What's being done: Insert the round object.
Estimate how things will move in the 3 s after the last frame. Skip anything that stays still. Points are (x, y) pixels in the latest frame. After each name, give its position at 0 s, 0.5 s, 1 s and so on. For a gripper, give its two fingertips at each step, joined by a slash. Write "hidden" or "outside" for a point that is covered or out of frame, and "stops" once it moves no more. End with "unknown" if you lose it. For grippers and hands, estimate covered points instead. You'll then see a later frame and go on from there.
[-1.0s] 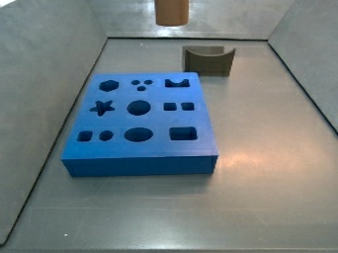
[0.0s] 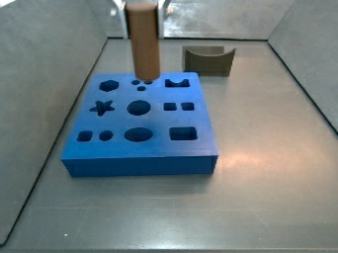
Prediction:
brown cylinder: (145, 42) (136, 65) (133, 78) (138, 80) (141, 83) (142, 88) (142, 92)
robot gripper: (127, 38)/(161, 38) (119, 63)/(151, 62) (117, 76)/(147, 76) (122, 78)/(152, 79) (126, 81)/(156, 82) (127, 85)/(156, 87) (128, 90)/(156, 91)

